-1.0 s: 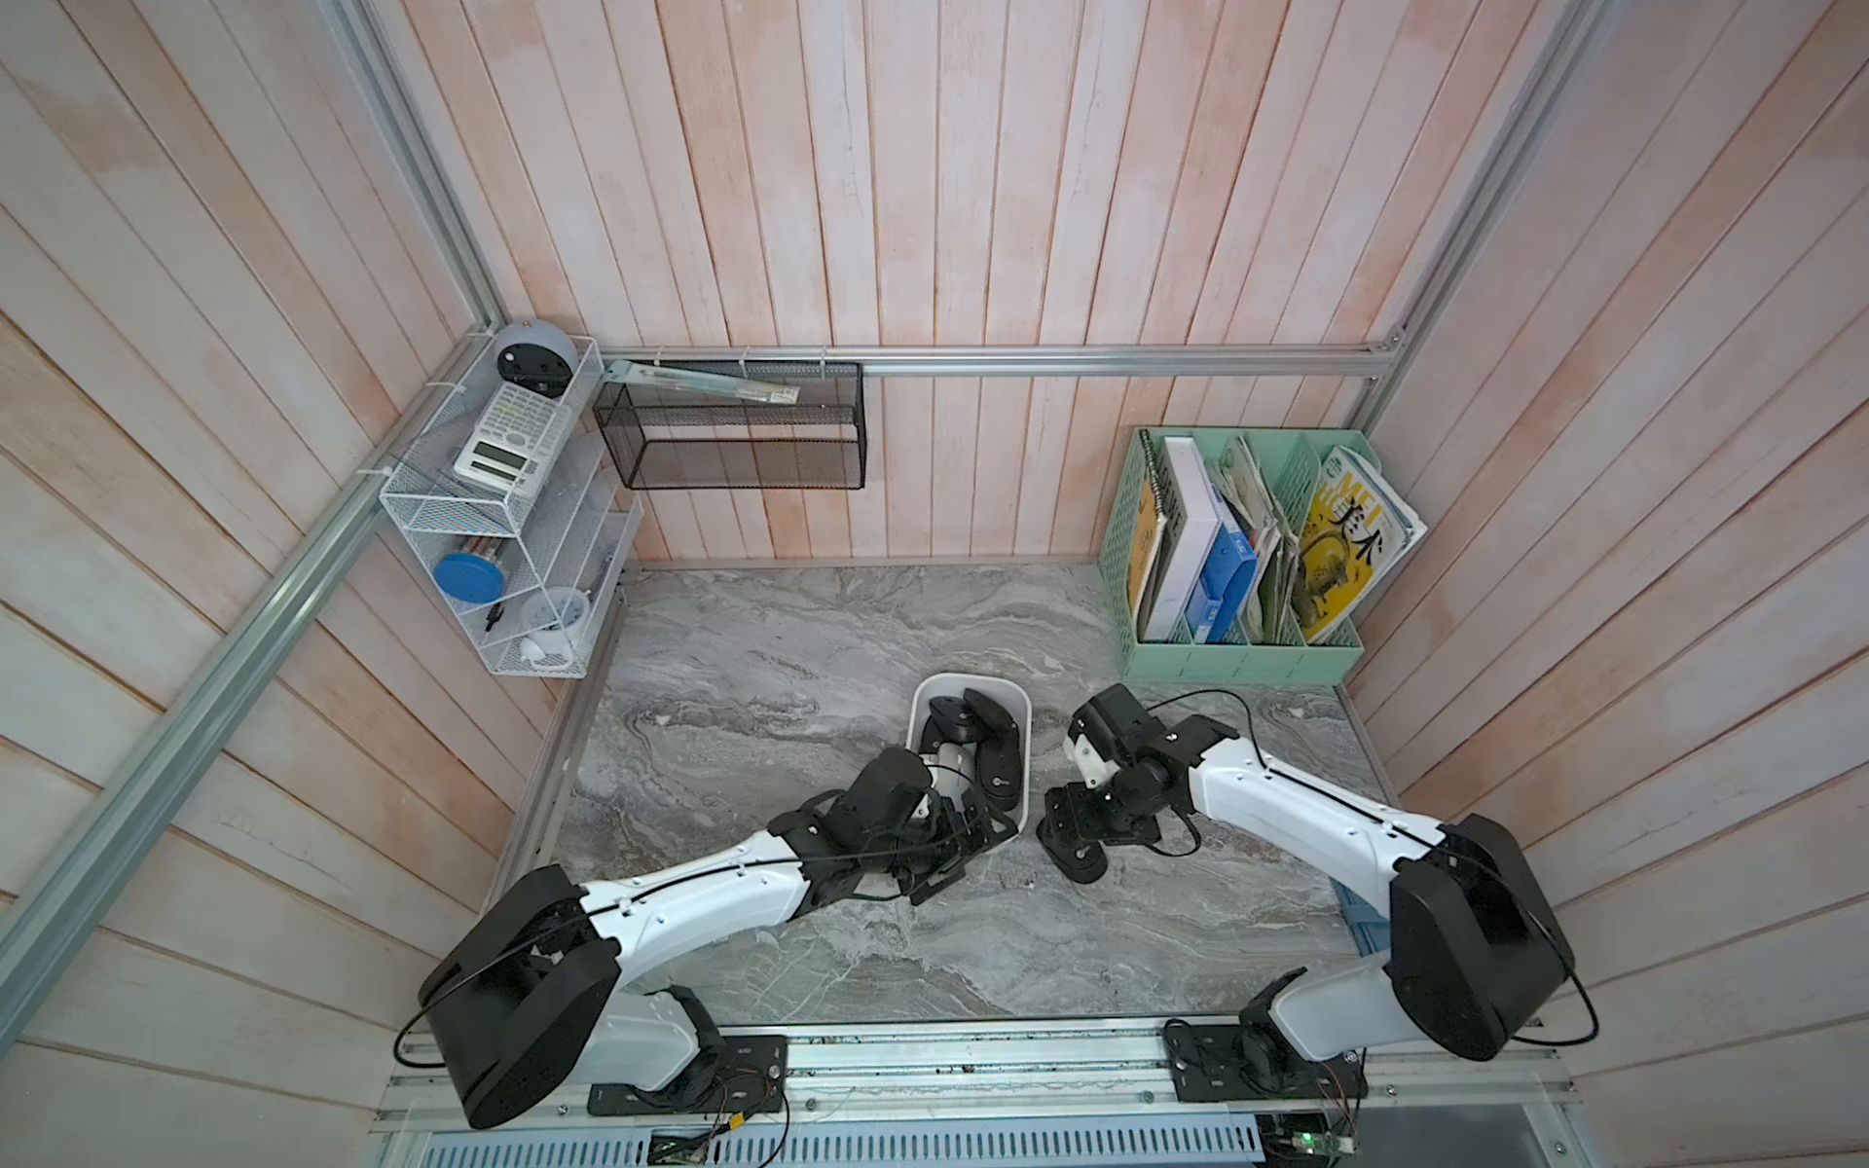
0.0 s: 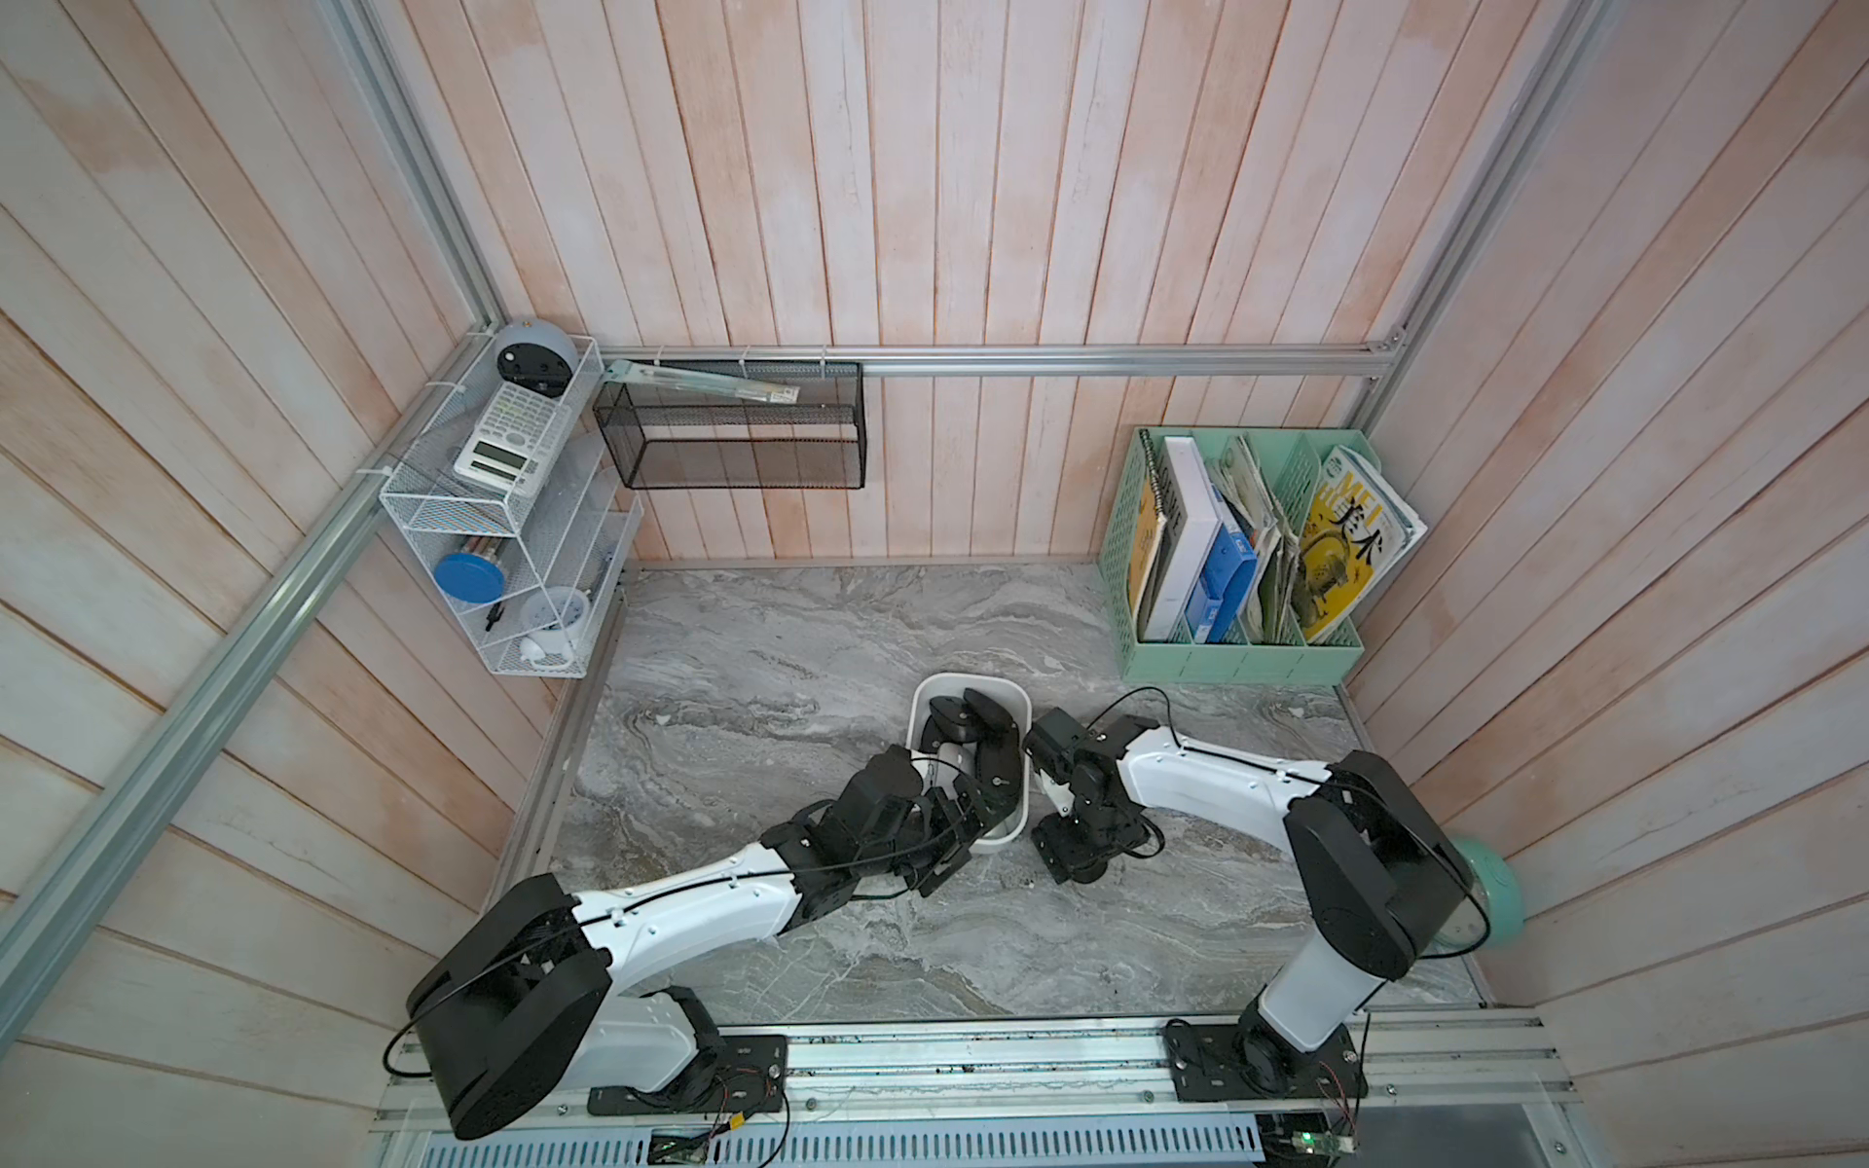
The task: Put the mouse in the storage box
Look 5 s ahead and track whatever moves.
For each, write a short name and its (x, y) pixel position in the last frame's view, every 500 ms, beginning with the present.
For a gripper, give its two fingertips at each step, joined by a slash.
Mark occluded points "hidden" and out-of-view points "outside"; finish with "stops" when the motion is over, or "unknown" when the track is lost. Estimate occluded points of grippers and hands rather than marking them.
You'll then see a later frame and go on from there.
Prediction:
black computer mouse: (1072, 847) (1072, 847) (1059, 812) (1033, 776) (972, 785) stops
robot's left gripper: (969, 854)/(1012, 806) (968, 857)/(1012, 810) (966, 856)/(1010, 809) (871, 799)/(907, 745) (852, 823)/(890, 768) (849, 827)/(888, 772) (851, 828)/(889, 773) (852, 829)/(891, 775) (886, 822)/(937, 779) (768, 695)/(848, 679) (644, 759)/(719, 733)
robot's right gripper: (1054, 874)/(1107, 849) (1052, 865)/(1095, 847) (1058, 852)/(1104, 837) (1006, 786)/(1051, 771) (953, 802)/(995, 785) (955, 817)/(997, 799) (952, 827)/(998, 805) (958, 822)/(1006, 798) (976, 799)/(1027, 776) (1172, 659)/(1257, 677) (1207, 710)/(1289, 725)

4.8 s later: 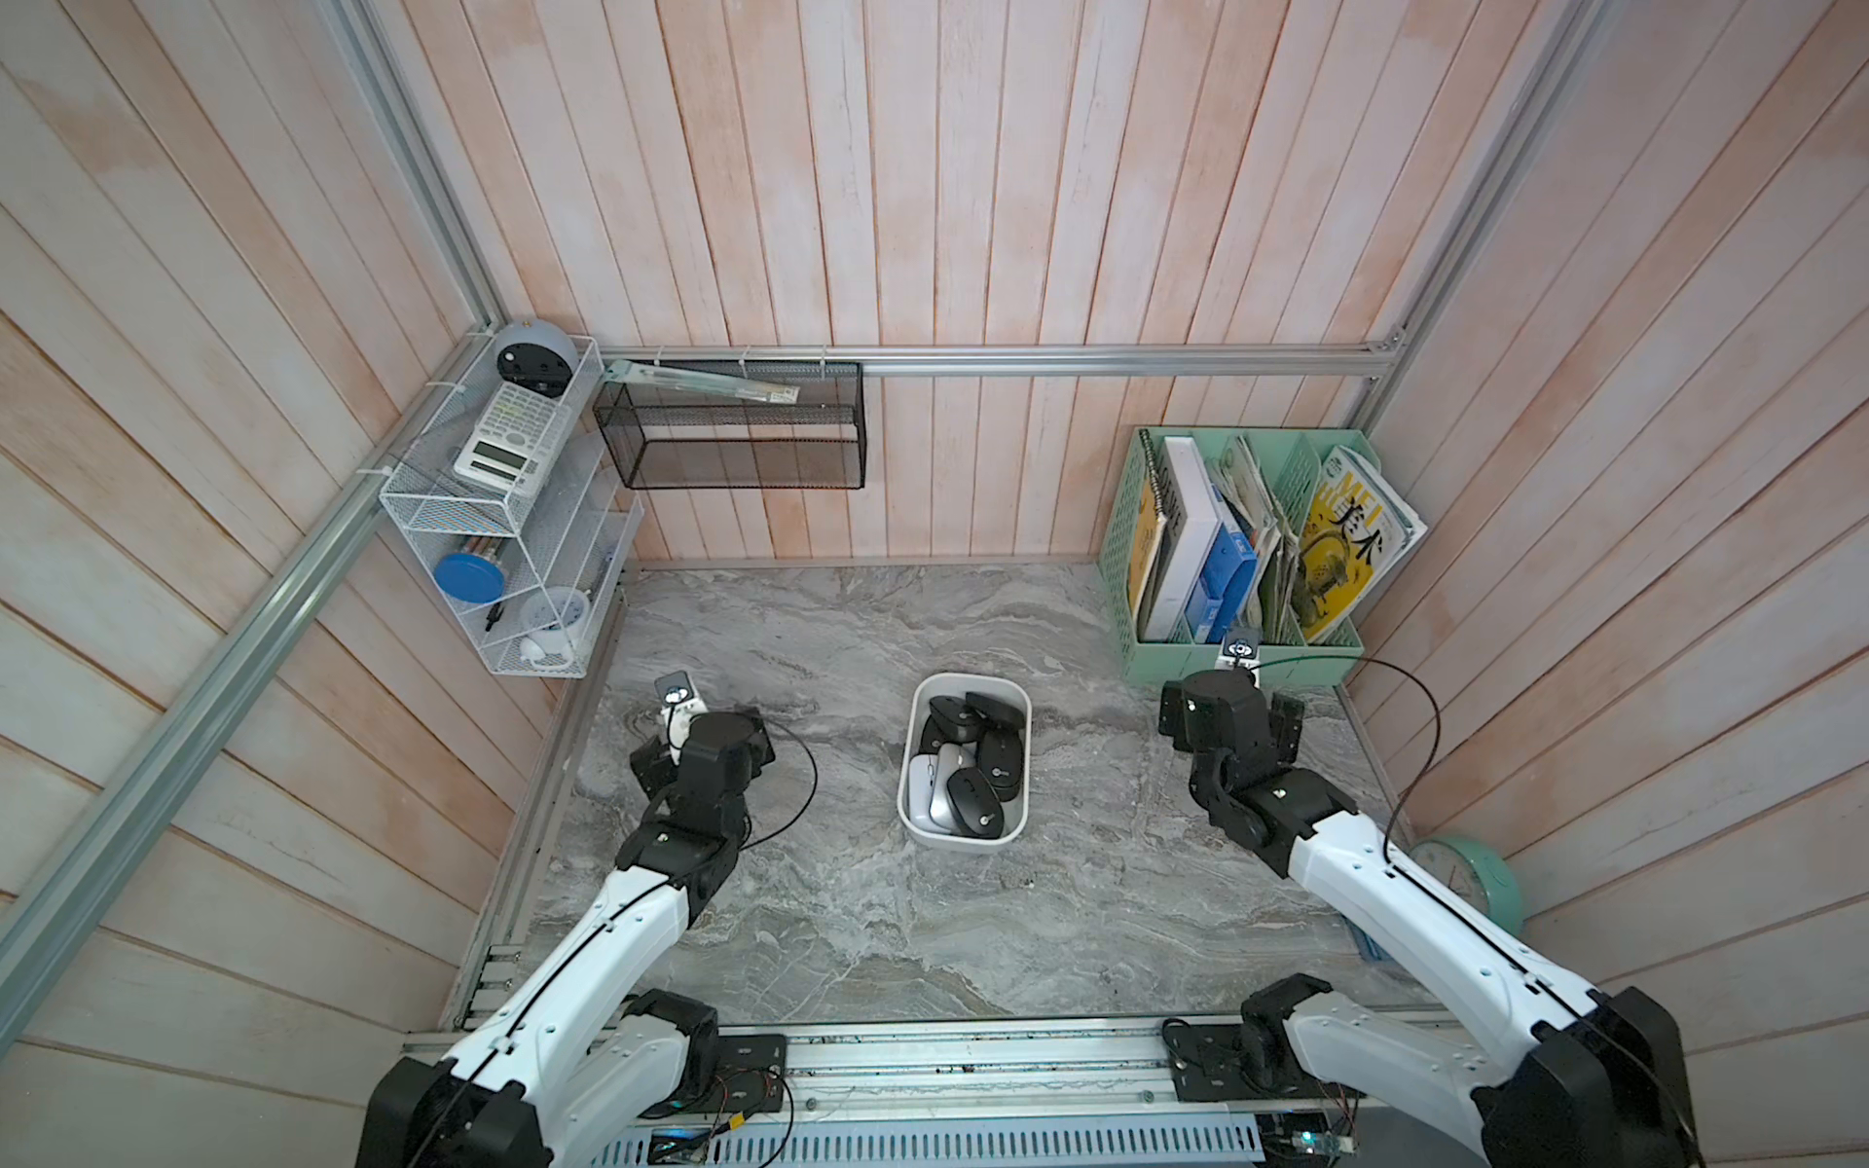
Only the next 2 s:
robot's right gripper: (1190, 683)/(1274, 697) (1205, 721)/(1284, 735) (1177, 727)/(1250, 734) (1183, 710)/(1255, 719) (1182, 710)/(1253, 719)

